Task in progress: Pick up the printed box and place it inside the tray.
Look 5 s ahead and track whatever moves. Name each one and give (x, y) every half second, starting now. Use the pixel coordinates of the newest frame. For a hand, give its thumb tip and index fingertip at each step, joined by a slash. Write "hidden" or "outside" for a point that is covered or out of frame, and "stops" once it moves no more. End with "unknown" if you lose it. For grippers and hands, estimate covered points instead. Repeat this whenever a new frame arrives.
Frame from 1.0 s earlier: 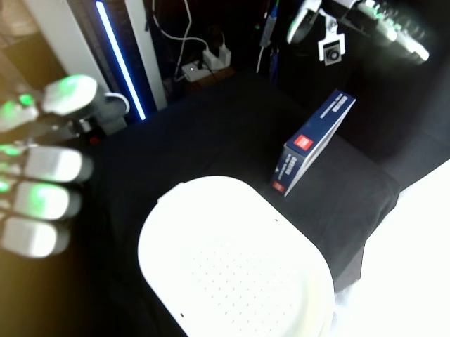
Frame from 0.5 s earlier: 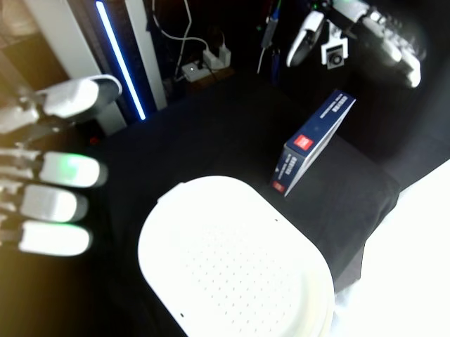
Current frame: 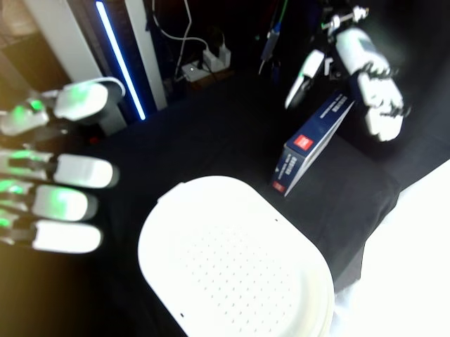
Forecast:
printed calculator box: (313, 143) (312, 131) (310, 119) (292, 111) (258, 110) (254, 117) (250, 124) (244, 144) (237, 183) (232, 218) (231, 246)
left robot hand: (122, 90)/(111, 97) (128, 93)/(118, 97) (133, 95)/(125, 97) (158, 105)/(172, 113) (202, 121)/(256, 144) (207, 123)/(255, 142) (212, 124)/(254, 139) (213, 135)/(255, 146) (210, 160)/(260, 167) (207, 190)/(260, 201) (204, 228)/(253, 255)
right robot hand: (288, 107)/(374, 132) (294, 93)/(358, 123) (300, 80)/(343, 114) (294, 72)/(318, 110) (275, 71)/(288, 115) (269, 70)/(289, 121) (263, 68)/(289, 127) (257, 60)/(303, 113) (248, 43)/(337, 69) (242, 36)/(353, 42) (241, 45)/(341, 42)

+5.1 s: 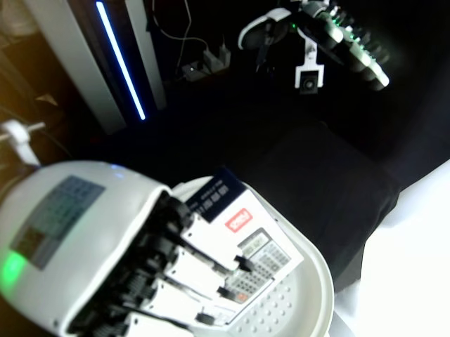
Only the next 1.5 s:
printed calculator box: (231, 251) (266, 251) (276, 272) (259, 282)
left robot hand: (204, 235)/(252, 265) (218, 190)/(334, 232) (215, 184)/(331, 212) (207, 184)/(326, 194)
right robot hand: (240, 46)/(339, 42) (241, 48)/(341, 52) (243, 47)/(345, 58) (244, 48)/(341, 58)

